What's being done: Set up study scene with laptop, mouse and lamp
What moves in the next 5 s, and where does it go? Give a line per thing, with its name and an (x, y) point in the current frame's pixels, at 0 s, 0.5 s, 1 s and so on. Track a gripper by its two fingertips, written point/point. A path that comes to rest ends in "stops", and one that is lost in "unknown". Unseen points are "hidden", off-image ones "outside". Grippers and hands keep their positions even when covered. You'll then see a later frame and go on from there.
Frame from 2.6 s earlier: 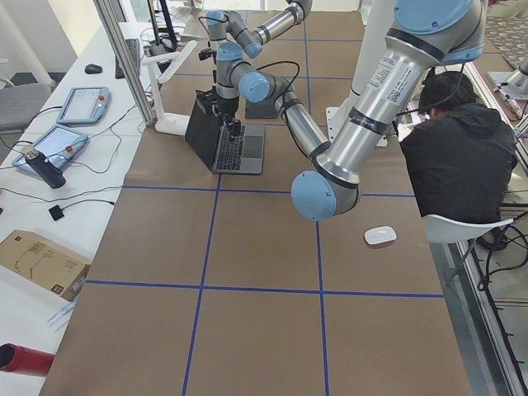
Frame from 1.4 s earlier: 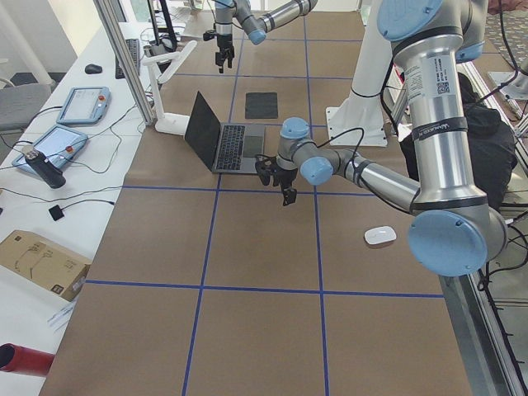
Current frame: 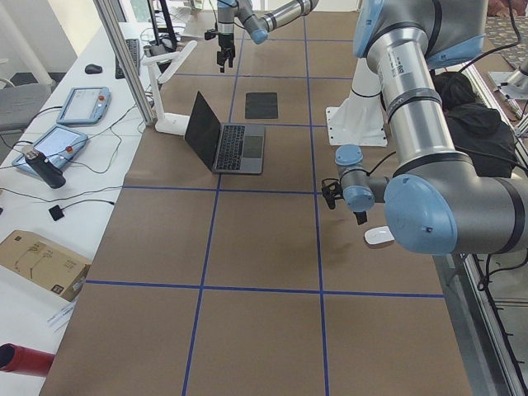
white computer mouse: (380, 236) (380, 236) (380, 236) (380, 236) (380, 236) (380, 236) (380, 236) hidden hidden hidden (324, 157)
robot's left gripper: (360, 224)/(351, 206) (371, 234)/(363, 216) (380, 239)/(372, 221) (384, 243)/(375, 225) (386, 245)/(378, 226) (388, 244)/(381, 226) (387, 244)/(382, 229) (386, 239)/(381, 227) (379, 224)/(373, 211) (361, 196)/(354, 183) (329, 158)/(323, 147)

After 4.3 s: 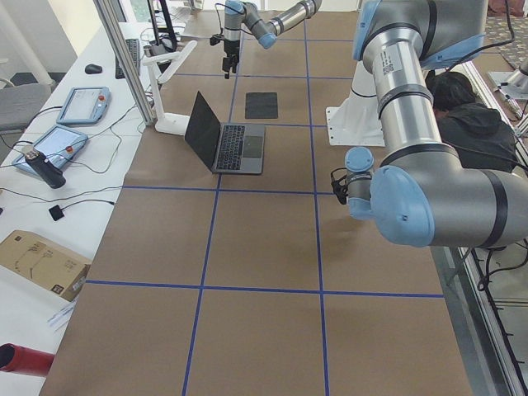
white computer mouse: hidden (328, 163) (310, 142) (289, 119) (272, 101) (267, 101) (261, 102) stops
robot's left gripper: (368, 205)/(362, 192) (339, 170)/(332, 159) (310, 132)/(305, 122) (290, 115)/(287, 106) (275, 106)/(274, 98) (265, 105)/(266, 98) (262, 108)/(263, 101) stops
robot's right gripper: (228, 79)/(234, 73) (228, 81)/(234, 75) (228, 78)/(235, 72) (229, 67)/(234, 60) (232, 59)/(236, 52) stops

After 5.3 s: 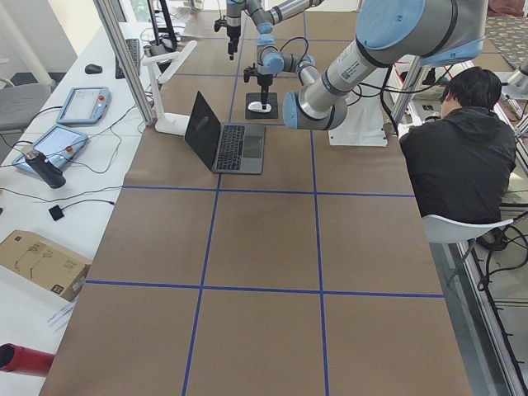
robot's left gripper: (264, 110)/(265, 100) (261, 104)/(262, 95) (258, 118)/(260, 106) (241, 147)/(246, 134) (211, 193)/(220, 176) (208, 241)/(217, 217) (217, 272)/(222, 245) (224, 294)/(228, 266) (224, 291)/(228, 262) stops
robot's right gripper: (233, 59)/(236, 52) (233, 58)/(236, 51) (241, 49)/(242, 43) (250, 37)/(251, 31) (254, 25)/(254, 19) (262, 14)/(263, 8) (264, 11)/(266, 5) stops

